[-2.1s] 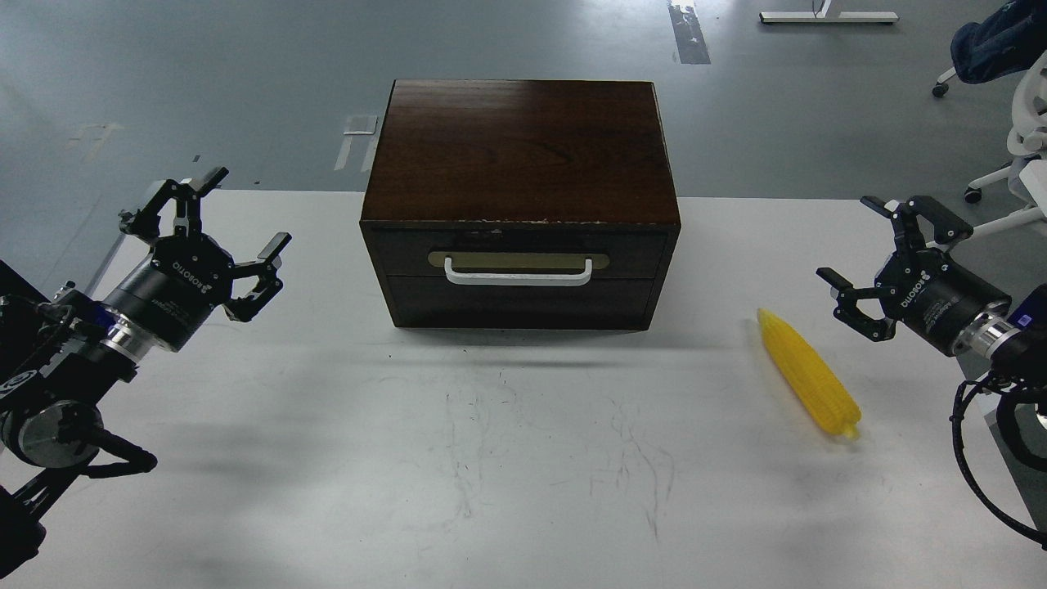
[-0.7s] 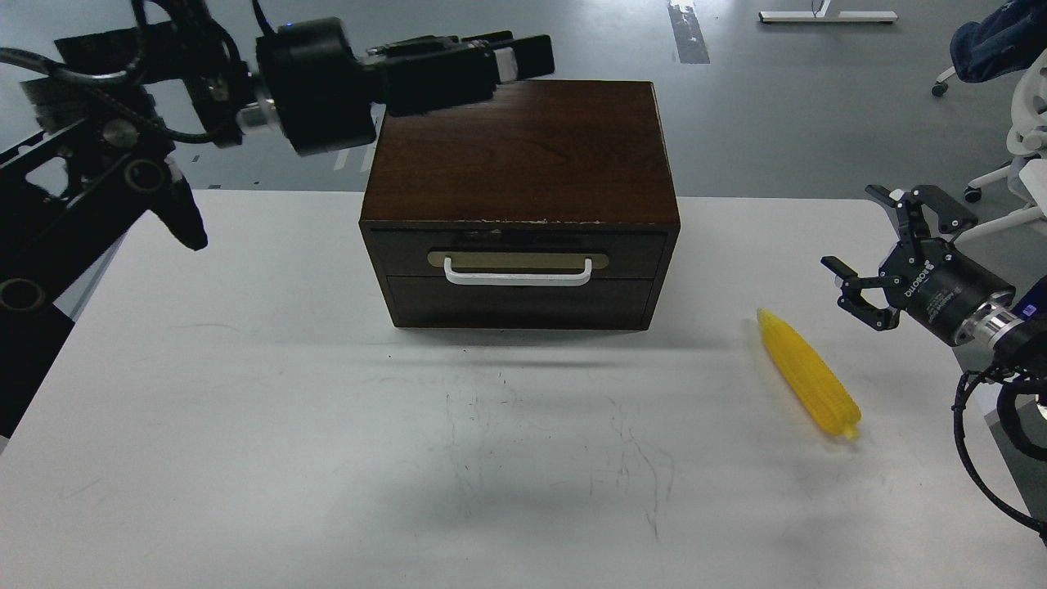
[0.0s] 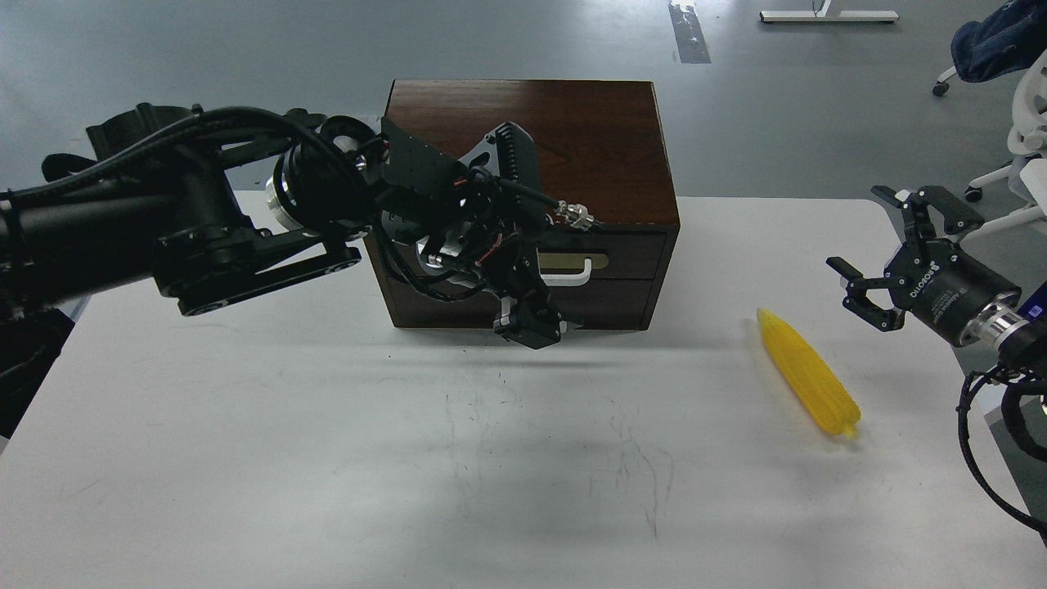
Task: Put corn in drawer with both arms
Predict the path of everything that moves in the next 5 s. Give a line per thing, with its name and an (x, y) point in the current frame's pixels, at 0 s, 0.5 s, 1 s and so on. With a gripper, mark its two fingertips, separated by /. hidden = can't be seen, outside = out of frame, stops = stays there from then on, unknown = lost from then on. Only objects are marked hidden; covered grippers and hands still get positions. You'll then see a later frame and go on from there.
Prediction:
dark wooden drawer with white handle: (519, 249) (519, 249) (519, 250) (519, 255) (519, 272) (519, 291) stops
robot's left gripper: (575, 325)/(565, 248) (540, 334)/(530, 263) (529, 341)/(519, 272) (528, 355)/(518, 286) (521, 418)/(522, 343) (510, 451)/(516, 372) (512, 436)/(519, 356) (520, 418)/(527, 337) (606, 341)/(580, 271) outside/(444, 41) (236, 49)/(288, 122)
robot's right gripper: (878, 190)/(834, 255) (878, 190)/(834, 255) (879, 193)/(835, 258) (880, 195)/(836, 260) (886, 201)/(842, 266) (886, 204)/(843, 269) (890, 203)/(847, 268) (893, 203)/(849, 268) (899, 203)/(855, 268) (897, 204)/(854, 269) (894, 214)/(869, 281)

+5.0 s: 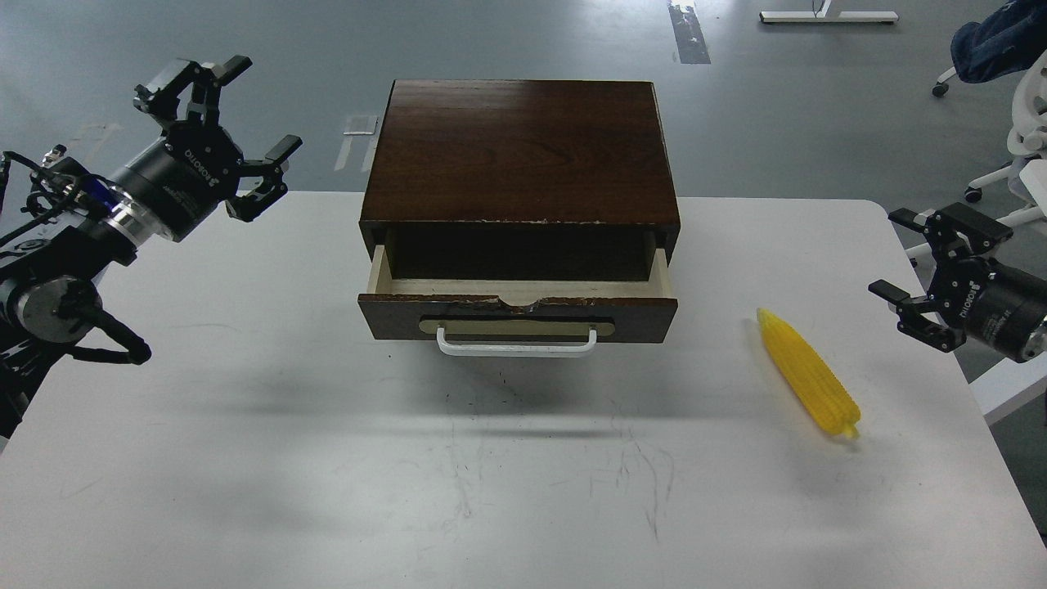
yellow corn cob: (808, 373) (808, 373) (808, 373) (807, 369) (798, 332) (721, 136) (502, 181) (489, 245) (516, 261) (538, 279) (546, 286)
robot's right gripper: (894, 214)/(871, 281) (910, 267)/(953, 296) (830, 365)/(880, 367) (806, 384)/(838, 384) (810, 363)/(814, 363) (743, 148)/(749, 145) (532, 202)/(535, 193) (534, 259)/(536, 248) (551, 283)/(557, 239) (549, 291)/(558, 230) (485, 157)/(531, 105)

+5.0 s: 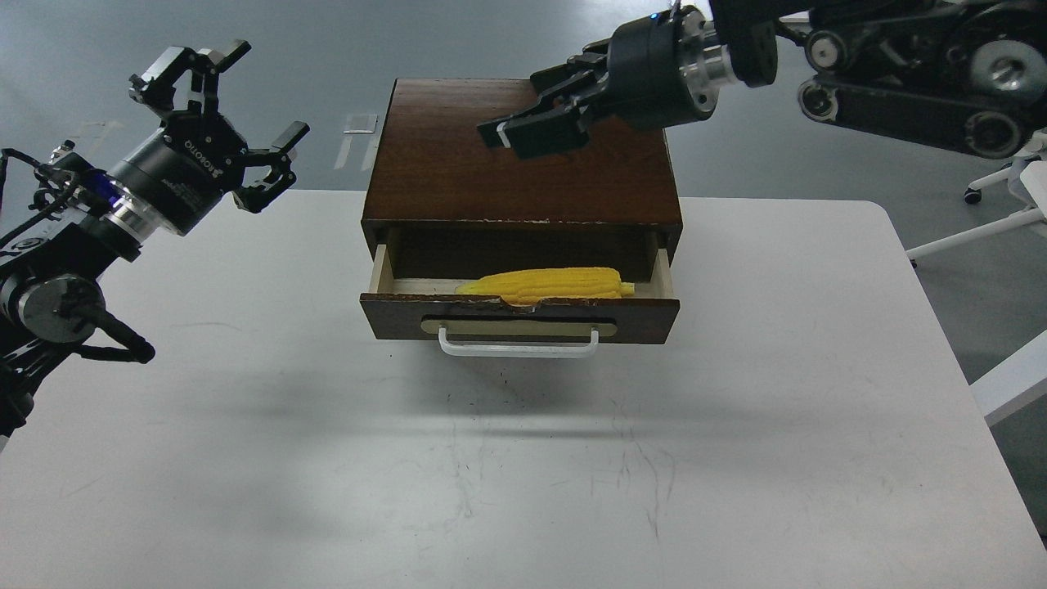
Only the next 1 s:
robot's left gripper: (232, 37)/(292, 112) (250, 64)/(307, 135) (275, 98)/(328, 165)
robot's right gripper: (486, 148)/(534, 100) (748, 9)/(743, 79) (832, 125)/(788, 191)

